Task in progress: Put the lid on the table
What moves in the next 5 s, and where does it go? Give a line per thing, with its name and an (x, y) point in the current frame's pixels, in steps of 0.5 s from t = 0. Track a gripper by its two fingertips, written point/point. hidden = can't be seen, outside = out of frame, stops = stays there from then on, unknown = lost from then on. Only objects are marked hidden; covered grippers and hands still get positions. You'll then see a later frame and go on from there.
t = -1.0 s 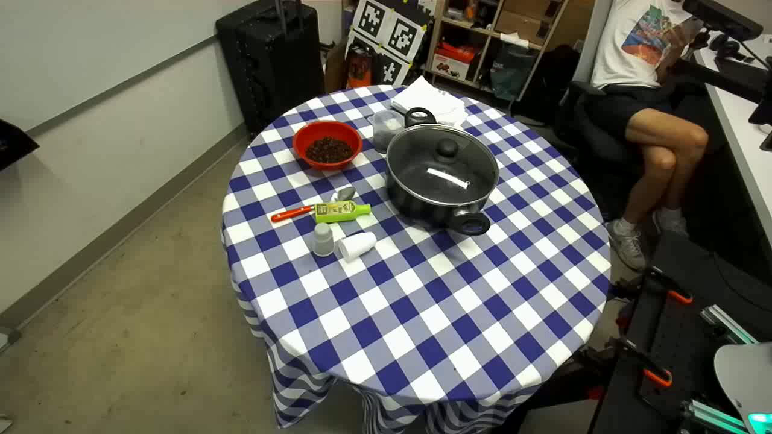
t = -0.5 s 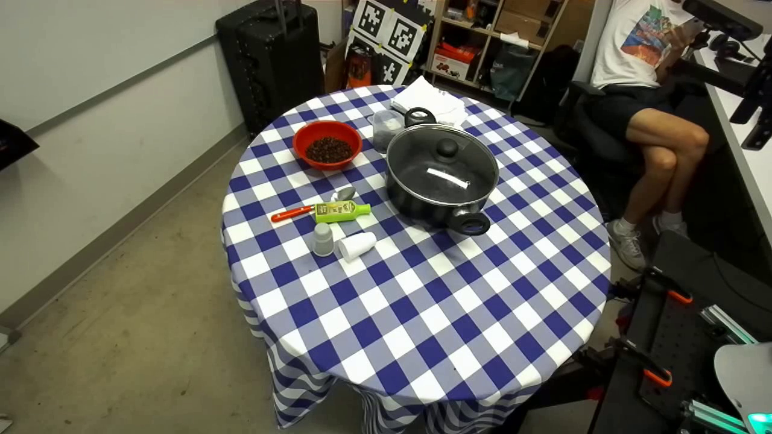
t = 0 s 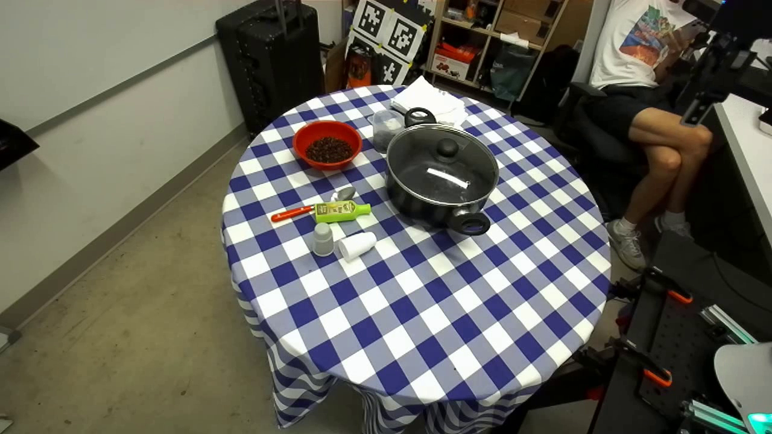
glass pot lid with black knob: (443, 164) (443, 164) (443, 164) (443, 164) (443, 164) (443, 164) (443, 164) (443, 164) (443, 164) (444, 158) (470, 126)
gripper: (682, 105)/(685, 125) (618, 98)/(611, 110) (556, 94)/(542, 107) (505, 82)/(486, 96) (477, 108)/(456, 126) (469, 122)/(448, 143) (465, 129)/(443, 150) (459, 136)/(438, 157) (451, 144)/(437, 157) (451, 143)/(439, 154) (469, 103)/(456, 113)

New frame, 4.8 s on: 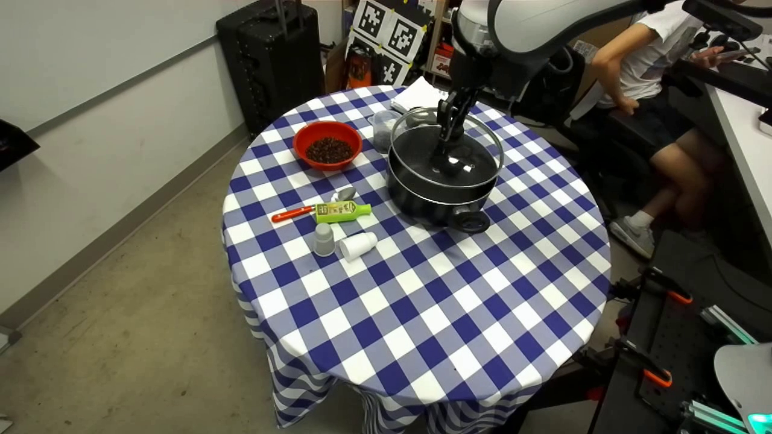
glass pot lid with black knob: (448, 147) (504, 95) (575, 106) (594, 159) (580, 197) (571, 211) (554, 214) (542, 212) (538, 206) stops
gripper: (455, 129)/(443, 139) (509, 69)/(496, 78) (588, 84)/(575, 90) (608, 140)/(596, 146) (588, 178)/(577, 186) (579, 192)/(568, 199) (561, 196)/(550, 203) (549, 196)/(537, 201) (546, 191)/(533, 195) (546, 187)/(531, 189) (554, 186)/(535, 189)

